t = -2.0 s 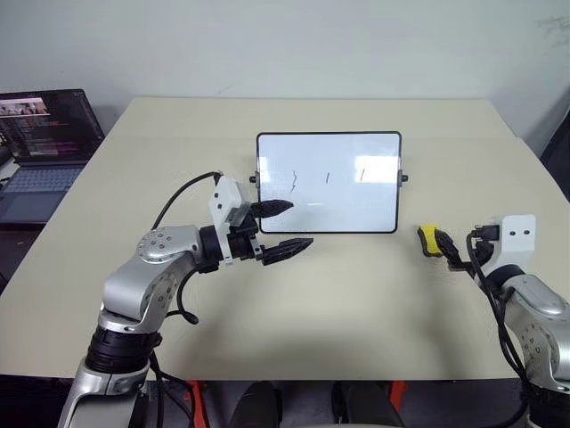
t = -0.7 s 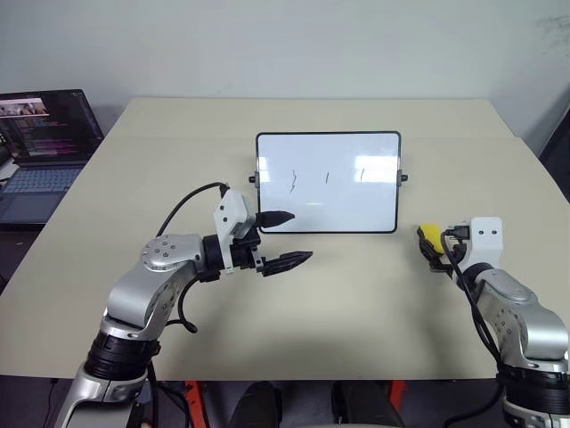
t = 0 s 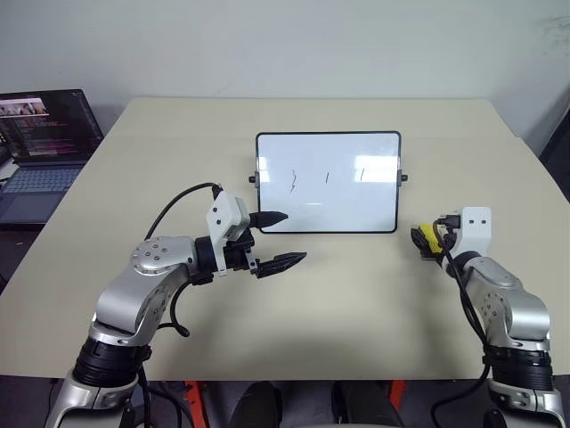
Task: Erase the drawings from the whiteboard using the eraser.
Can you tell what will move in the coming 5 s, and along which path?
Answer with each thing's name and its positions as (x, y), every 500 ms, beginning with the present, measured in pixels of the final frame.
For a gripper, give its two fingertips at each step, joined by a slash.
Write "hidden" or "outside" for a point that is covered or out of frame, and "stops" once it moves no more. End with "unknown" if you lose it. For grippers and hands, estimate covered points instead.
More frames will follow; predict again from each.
yellow and black eraser: (431, 241) (431, 241) (432, 239) (433, 236) (417, 194) (402, 167) (397, 162) (388, 151) (374, 159) (371, 169) (369, 191)
left gripper: (289, 216)/(307, 253) (288, 216)/(305, 253) (288, 215)/(305, 253) (288, 215)/(305, 252) (273, 205)/(295, 241) (264, 200)/(288, 233) (263, 197)/(288, 230) (264, 193)/(289, 225) (271, 191)/(296, 224) stops
right gripper: (411, 228)/(452, 229) (414, 236)/(454, 236) (418, 234)/(449, 233) (422, 232)/(443, 231) (404, 192)/(426, 189) (388, 165)/(411, 162) (384, 160)/(407, 157) (375, 150)/(398, 146) (361, 160)/(383, 154) (359, 170)/(380, 164) (359, 193)/(378, 185)

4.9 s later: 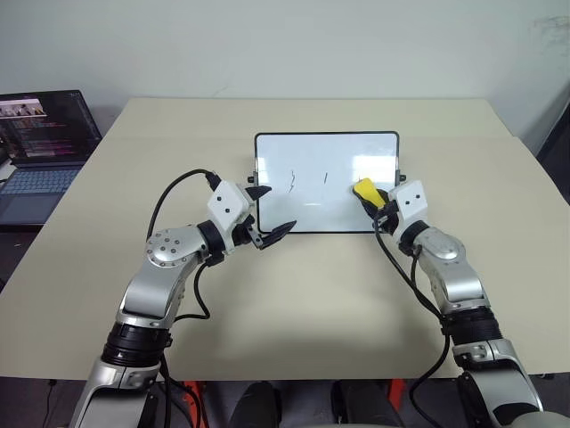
yellow and black eraser: (369, 194) (372, 179) (376, 163) (356, 184) (364, 204) (379, 170) (368, 186) (364, 205) (373, 197) stops
right gripper: (358, 196)/(378, 188) (361, 181)/(381, 173) (363, 165)/(385, 159) (345, 186)/(364, 178) (354, 210)/(373, 199) (367, 173)/(387, 166) (358, 189)/(377, 180) (354, 209)/(373, 200) (360, 199)/(382, 192) stops

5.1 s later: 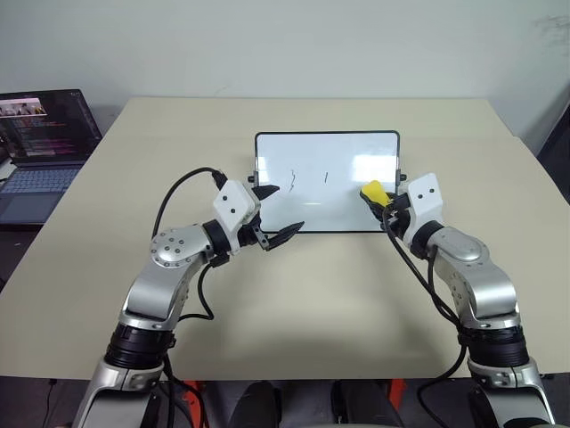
yellow and black eraser: (376, 195) (377, 193) (375, 188) (362, 146) (341, 156) (340, 170) (348, 200) (341, 191) (320, 187) (324, 191) (347, 154)
left gripper: (281, 188)/(305, 222) (279, 190)/(303, 224) (267, 199)/(293, 232) (256, 201)/(286, 230) (259, 199)/(288, 229) (263, 202)/(290, 232) stops
right gripper: (362, 197)/(386, 192) (363, 195)/(387, 190) (362, 189)/(385, 184) (349, 150)/(371, 141) (331, 161)/(350, 150) (330, 175)/(349, 165) (339, 205)/(357, 194) (332, 196)/(350, 185) (312, 192)/(329, 180) (315, 196)/(332, 184) (337, 160)/(356, 148)

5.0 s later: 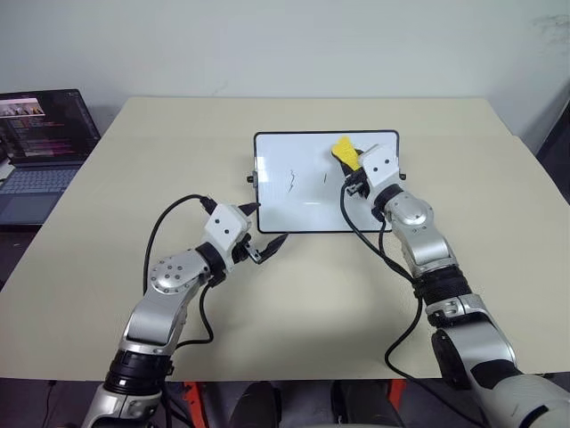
yellow and black eraser: (347, 154) (338, 170) (331, 192) (332, 176) (337, 162) (351, 177) (359, 194) (360, 195) (358, 186) (348, 156) (325, 142)
left gripper: (261, 204)/(289, 234) (261, 204)/(289, 234) (261, 202)/(289, 231) (261, 202)/(289, 231) (262, 202)/(290, 231) (262, 203)/(289, 232) (262, 204)/(289, 234) (258, 206)/(287, 234) (245, 209)/(275, 236) (237, 215)/(268, 239) (237, 211)/(268, 236)
right gripper: (337, 160)/(356, 148) (329, 175)/(346, 163) (322, 197)/(340, 185) (324, 181)/(342, 169) (328, 167)/(346, 155) (342, 182)/(360, 171) (346, 197)/(368, 189) (346, 198)/(369, 191) (345, 188)/(367, 181) (335, 159)/(357, 151) (316, 146)/(335, 135)

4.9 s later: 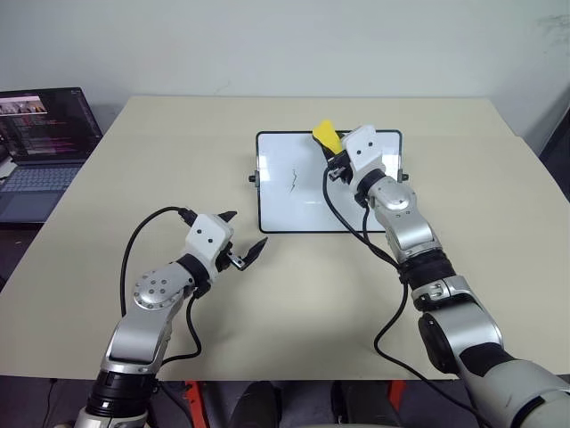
yellow and black eraser: (328, 139) (315, 153) (302, 167) (297, 184) (309, 202) (315, 160) (293, 186) (297, 213) (333, 207) (374, 207) (409, 219)
left gripper: (237, 211)/(268, 236) (238, 210)/(268, 235) (238, 208)/(268, 234) (239, 207)/(269, 233) (240, 207)/(271, 233) (244, 206)/(273, 232) (241, 210)/(273, 234) (240, 210)/(273, 235) (246, 208)/(276, 234) (249, 208)/(278, 234) (271, 214)/(299, 242)
right gripper: (318, 143)/(338, 132) (306, 157)/(325, 146) (295, 172)/(312, 160) (290, 190)/(306, 177) (302, 208)/(318, 194) (307, 166)/(324, 153) (287, 193)/(302, 179) (292, 219)/(306, 205) (326, 213)/(342, 199) (364, 211)/(383, 201) (396, 218)/(420, 214)

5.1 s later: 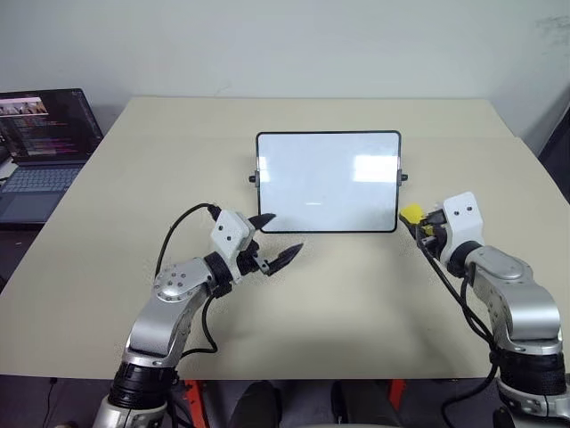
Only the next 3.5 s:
yellow and black eraser: (416, 222) (438, 237) (439, 238) (435, 240) stops
left gripper: (276, 215)/(304, 243) (296, 232)/(315, 267) (296, 231)/(315, 268) (296, 231)/(314, 267) (289, 232)/(309, 266) (261, 239)/(289, 261) (233, 246)/(269, 256) (216, 249)/(256, 251)
right gripper: (403, 220)/(427, 217) (424, 234)/(448, 231) (426, 234)/(449, 232) (424, 234)/(449, 233) (420, 234)/(459, 234) (419, 243)/(460, 243) (418, 253)/(461, 252) (418, 256)/(462, 256)

